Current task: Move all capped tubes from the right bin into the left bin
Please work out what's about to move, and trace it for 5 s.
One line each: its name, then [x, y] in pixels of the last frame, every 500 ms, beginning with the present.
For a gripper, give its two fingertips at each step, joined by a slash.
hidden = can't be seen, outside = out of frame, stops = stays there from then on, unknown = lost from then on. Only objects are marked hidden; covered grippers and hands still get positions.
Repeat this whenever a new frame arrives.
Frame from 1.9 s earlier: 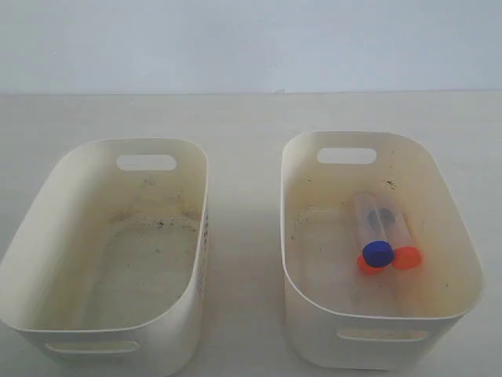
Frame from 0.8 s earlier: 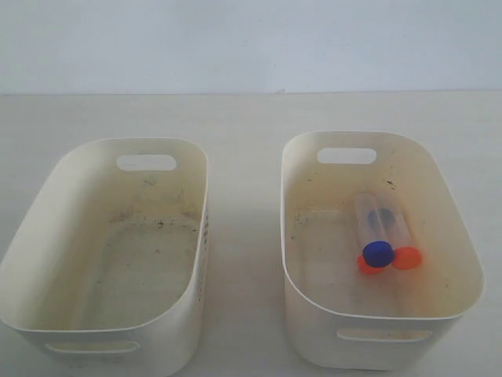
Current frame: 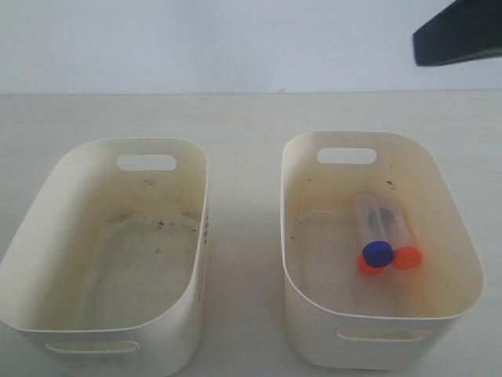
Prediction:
robot's right gripper: [415, 40]/[416, 40] [316, 184]/[316, 184] [304, 231]/[304, 231] [323, 251]/[323, 251] [319, 248]/[319, 248] [319, 251]/[319, 251] [333, 236]/[333, 236] [329, 243]/[329, 243] [313, 239]/[342, 236] [320, 238]/[352, 235] [325, 248]/[356, 244]

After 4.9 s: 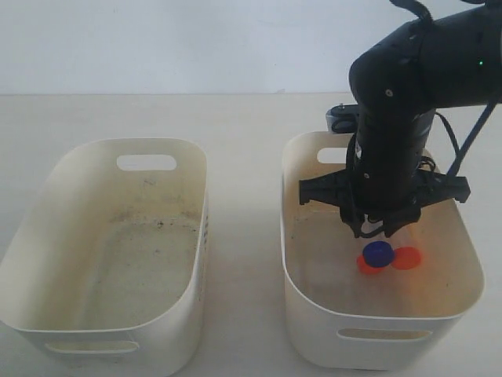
clear tube with orange cap: [398, 234] [398, 234] [398, 234] [398, 234] [398, 234] [390, 236] [370, 242] [351, 247] [354, 247] [354, 247] [356, 172]
clear tube with orange cap: [367, 240] [367, 240] [367, 240] [367, 240] [367, 239] [361, 239] [342, 240] [322, 240] stops
clear tube with blue cap: [373, 230] [373, 230] [373, 230] [362, 233] [328, 242] [301, 249] [300, 250] [299, 251] stops
robot's right gripper: [323, 248]/[354, 244] [319, 242]/[353, 237] [314, 241]/[357, 236] [318, 249]/[362, 242] [306, 252]/[349, 247] [290, 255]/[333, 252] [281, 256]/[324, 252] [305, 250]/[347, 241] [300, 261]/[341, 252] [309, 278]/[334, 272] [302, 210]/[331, 205]

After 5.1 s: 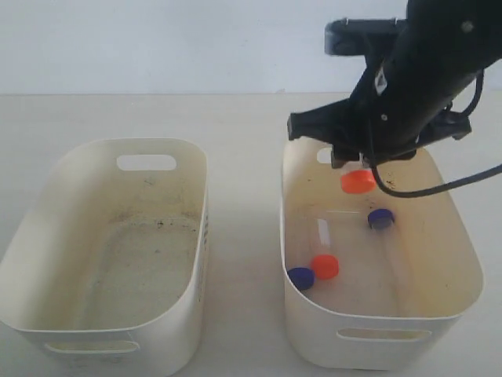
clear tube with orange cap: [356, 157] [193, 149] [131, 196] [140, 267] [147, 260] stops
clear tube with orange cap: [322, 243] [322, 243] [322, 243] [322, 243] [322, 243] [322, 243] [322, 243] [325, 243] [329, 243] [329, 240] [335, 222]
robot's right gripper: [300, 188]/[329, 183] [119, 182]/[159, 176] [30, 241]/[80, 227] [64, 194]/[70, 193] [254, 131]/[254, 131] [305, 200]/[306, 200] [312, 235]/[313, 235] [300, 256]/[310, 255] [285, 265]/[319, 262] [280, 269]/[323, 264] [293, 280]/[319, 277]

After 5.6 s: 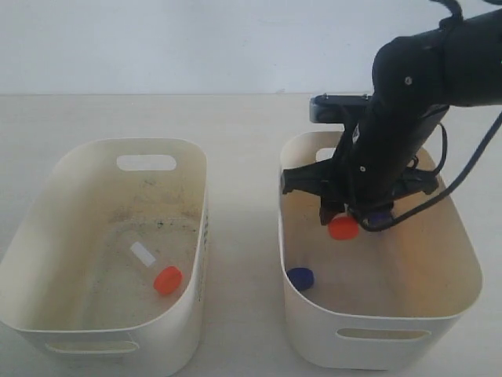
clear tube with orange cap: [147, 260] [147, 260] [147, 260] [121, 268] [93, 277] stops
clear tube with orange cap: [342, 201] [345, 126] [160, 156] hidden hidden hidden hidden hidden hidden hidden hidden
robot's right gripper: [291, 245]/[318, 241] [287, 178]/[316, 175] [90, 213]/[133, 203] [64, 270]/[121, 249] [116, 178]/[160, 172] [294, 178]/[295, 177] [303, 234]/[304, 234] [320, 252]/[321, 251] [305, 265]/[360, 255] [305, 262]/[370, 248] [309, 255]/[373, 239]

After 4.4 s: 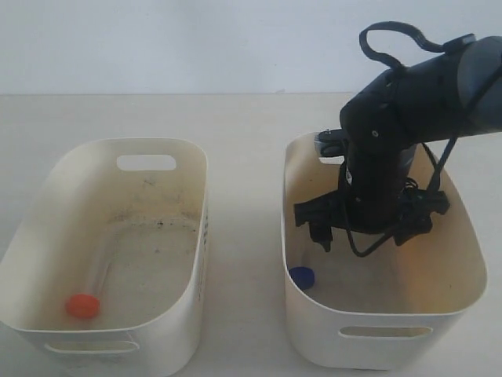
clear tube with blue cap: [390, 249] [390, 249] [387, 250] [377, 251] [361, 251] [292, 163] [200, 140] [132, 207] [149, 251] [158, 266] [160, 267]
robot's right gripper: [302, 265]/[368, 252] [309, 255]/[373, 239] [314, 271]/[377, 253] [294, 279]/[357, 264] [320, 280]/[346, 272] [306, 216]/[333, 209] [68, 135]/[112, 133] [23, 203]/[66, 194] [19, 199]/[85, 186] [250, 122]/[250, 122] [277, 190]/[277, 190]

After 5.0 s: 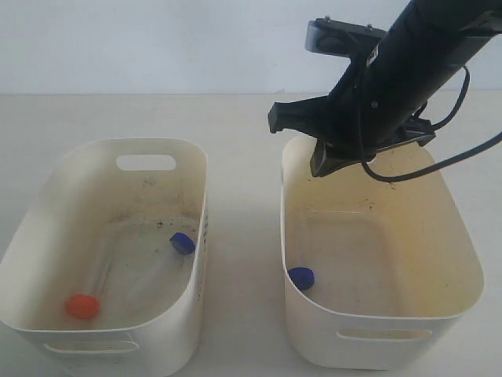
robot's right gripper: [277, 190]/[277, 190] [285, 182]/[286, 182] [297, 208]/[297, 208] [302, 237]/[302, 237] [305, 250]/[322, 249] [261, 260]/[325, 256] [258, 262]/[322, 260] [268, 264]/[332, 260] [271, 263]/[335, 255] [271, 253]/[335, 249] [266, 275]/[330, 272]

